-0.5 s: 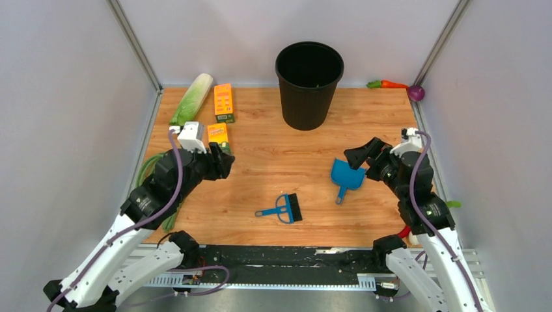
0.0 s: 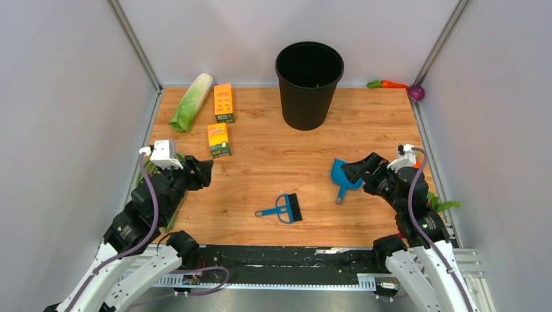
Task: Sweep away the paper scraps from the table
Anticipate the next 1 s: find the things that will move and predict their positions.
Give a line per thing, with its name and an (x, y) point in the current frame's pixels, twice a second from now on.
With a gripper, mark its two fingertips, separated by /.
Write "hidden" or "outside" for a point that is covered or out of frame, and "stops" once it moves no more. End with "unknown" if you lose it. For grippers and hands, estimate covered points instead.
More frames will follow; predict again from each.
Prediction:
robot's left gripper: (195, 160)/(212, 159) (181, 171)/(198, 169) (182, 174)/(200, 170)
robot's right gripper: (341, 166)/(359, 174) (352, 165)/(370, 176) (353, 162)/(371, 173)

